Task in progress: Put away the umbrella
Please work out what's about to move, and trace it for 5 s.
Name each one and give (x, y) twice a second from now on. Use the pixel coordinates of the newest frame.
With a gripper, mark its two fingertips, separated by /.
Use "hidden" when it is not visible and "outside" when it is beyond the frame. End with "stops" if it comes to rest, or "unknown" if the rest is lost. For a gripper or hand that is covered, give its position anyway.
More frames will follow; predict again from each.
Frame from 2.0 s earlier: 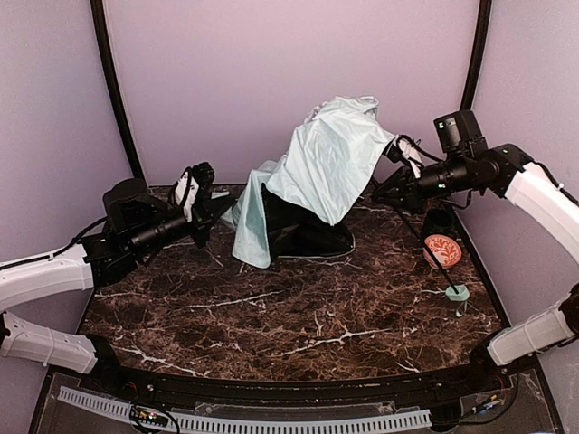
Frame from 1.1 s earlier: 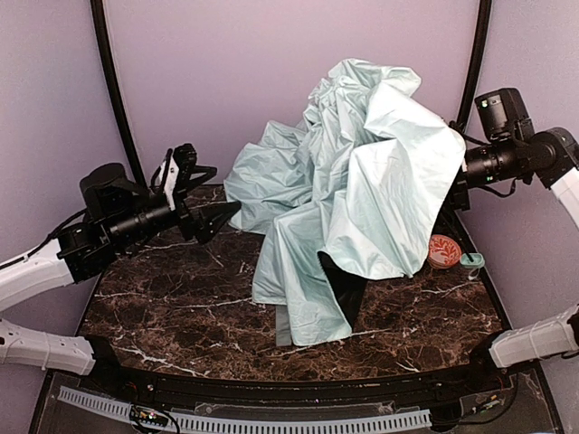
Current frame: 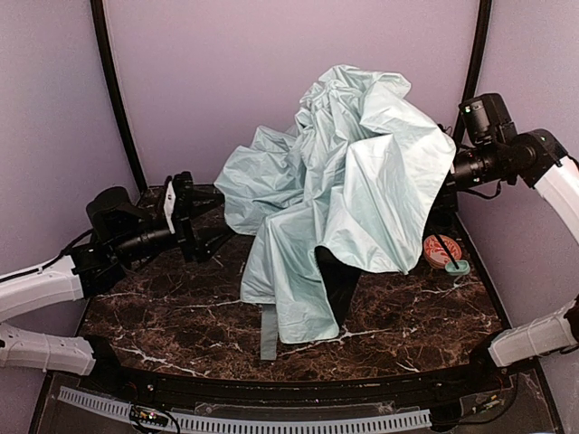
mint green umbrella: (340, 199) (342, 199) (342, 199) (338, 195) (309, 181) (296, 195) (314, 195) (323, 195) (314, 215) (301, 228) (315, 178)
left gripper: (224, 197)/(235, 231) (201, 156)/(215, 183) (211, 147)/(217, 172) (246, 188)/(248, 202) (264, 210)/(266, 219) (271, 215)/(275, 224) (271, 243)/(275, 252) (246, 240)/(257, 273) (241, 250)/(251, 284) (260, 283)/(266, 306) (248, 272)/(266, 309)
right gripper: (407, 183)/(408, 190) (407, 184)/(408, 192) (407, 184)/(408, 192) (401, 184)/(402, 192) (370, 181)/(372, 188) (343, 195)/(346, 201) (361, 193)/(363, 199) (374, 194)/(376, 200) (365, 207)/(368, 214) (346, 217)/(347, 224) (365, 175)/(367, 182)

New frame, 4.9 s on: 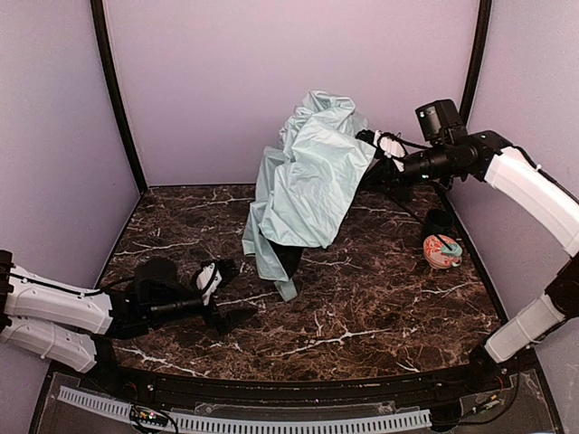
mint green umbrella: (315, 184) (317, 161) (318, 152) (303, 207) (288, 264) (276, 291) (275, 302) (275, 312) stops
left gripper: (241, 271)/(258, 310) (269, 275)/(287, 306) (271, 286)/(273, 290) (267, 264)/(269, 269) (263, 242)/(265, 247) (264, 236)/(266, 241) (263, 227)/(265, 232) (246, 201)/(244, 217) (248, 193)/(245, 211) (257, 193)/(254, 208) (276, 229)/(272, 237)
right gripper: (360, 181)/(362, 187) (378, 160)/(380, 166) (387, 159)/(389, 165) (363, 209)/(364, 216) (339, 259)/(340, 268) (318, 292)/(319, 300) (319, 310)/(320, 319) (320, 314)/(323, 326) (320, 297)/(330, 309) (319, 274)/(338, 286) (329, 303)/(350, 314)

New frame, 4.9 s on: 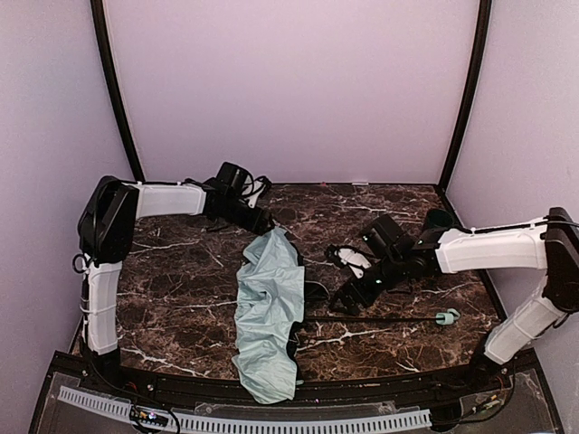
mint green umbrella: (275, 315) (271, 315) (269, 314) (272, 309) (273, 307) (275, 309) (276, 305) (281, 305) (283, 304) stops
left gripper: (274, 222)/(271, 231) (281, 246)/(276, 254) (286, 266)/(281, 272) (280, 241)/(271, 256) (270, 226)/(269, 262) (271, 292)/(263, 328) (276, 329)/(270, 343) (275, 289)/(273, 297) (276, 277)/(275, 284) (277, 278)/(276, 286) (274, 269)/(274, 283)
right gripper: (330, 303)/(355, 314) (326, 304)/(339, 314) (323, 301)/(326, 311) (318, 280)/(333, 291) (289, 266)/(311, 277) (271, 270)/(288, 281) (274, 272)/(287, 283) (283, 273)/(292, 282) (293, 269)/(300, 278) (298, 269)/(307, 278) (296, 270)/(309, 281)

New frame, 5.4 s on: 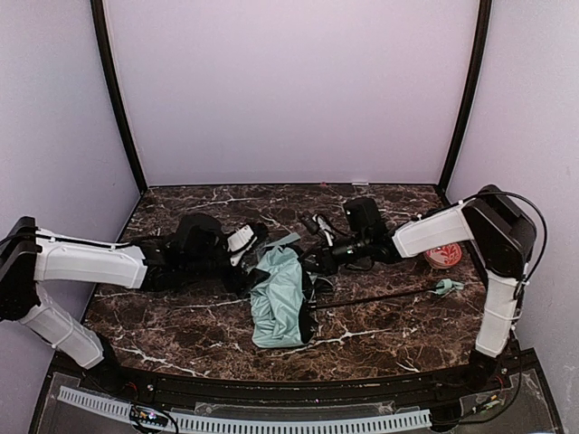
left gripper: (269, 244)/(270, 275) (293, 262)/(290, 304) (298, 287)/(299, 309) (300, 279)/(299, 287) (288, 282)/(282, 291) (288, 284)/(282, 292) (288, 285)/(281, 294) (286, 286)/(279, 295) (275, 276)/(266, 288) (273, 274)/(263, 287) (277, 270)/(267, 287)
right gripper: (302, 259)/(308, 269) (300, 263)/(306, 271) (298, 265)/(304, 275) (298, 276)/(306, 287) (296, 286)/(307, 298) (289, 300)/(301, 314) (281, 314)/(295, 330) (275, 321)/(291, 338) (276, 319)/(291, 334) (275, 321)/(297, 327) (274, 314)/(304, 309)

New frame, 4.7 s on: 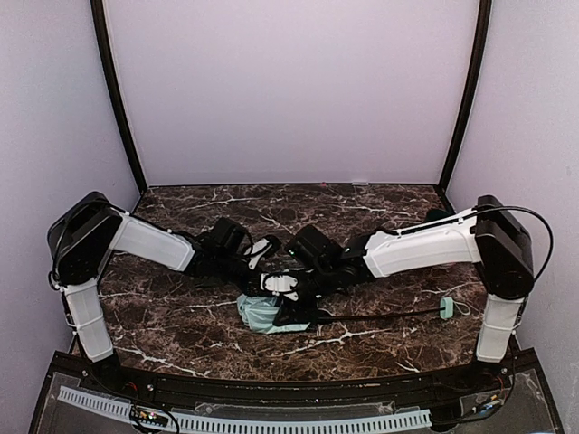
mint green umbrella: (288, 307) (288, 301) (288, 298) (290, 297) (293, 295) (295, 294) (295, 294) (295, 294) (298, 293) (303, 293) (303, 296)
left gripper: (277, 278)/(269, 292) (275, 262)/(268, 285) (268, 254)/(273, 292) (281, 285)/(274, 313) (286, 300)/(277, 319) (286, 302)/(279, 316) (286, 302)/(279, 316) (286, 302)/(279, 316) (288, 299)/(277, 315) (292, 295)/(282, 311) (292, 305)/(286, 316)
right gripper: (274, 322)/(300, 322) (273, 309)/(305, 302) (273, 303)/(303, 297) (277, 296)/(301, 297) (292, 284)/(307, 288) (309, 281)/(324, 286) (310, 281)/(328, 289) (306, 292)/(323, 297) (311, 301)/(326, 309) (314, 297)/(330, 303) (310, 299)/(318, 314)

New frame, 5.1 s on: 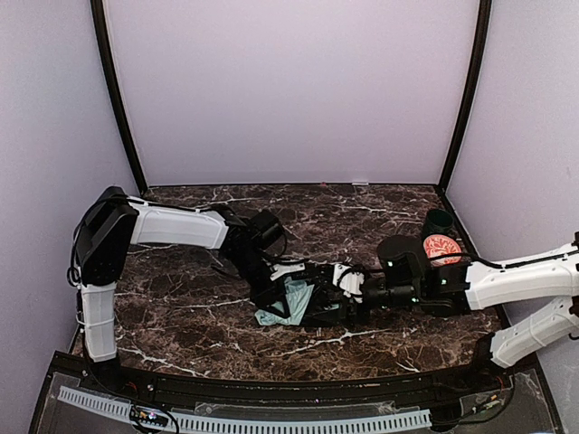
mint green umbrella: (302, 297) (299, 297) (287, 294) (285, 269) (289, 217) (292, 208) (298, 208) (310, 202) (319, 194) (322, 185) (325, 177)
left gripper: (291, 307)/(286, 317) (285, 303)/(278, 314) (273, 299)/(264, 311) (268, 262)/(260, 283) (250, 229)/(254, 250) (263, 251)/(264, 258) (282, 276)/(284, 283) (279, 281)/(282, 300) (272, 268)/(275, 290) (270, 252)/(272, 266) (268, 236)/(270, 243)
right gripper: (309, 300)/(315, 318) (335, 290)/(348, 298) (330, 291)/(334, 301) (328, 283)/(329, 292) (331, 242)/(333, 249) (332, 235)/(335, 241) (337, 228)/(339, 234) (350, 221)/(352, 227) (359, 214)/(361, 220) (361, 206)/(363, 213) (363, 199)/(365, 206)

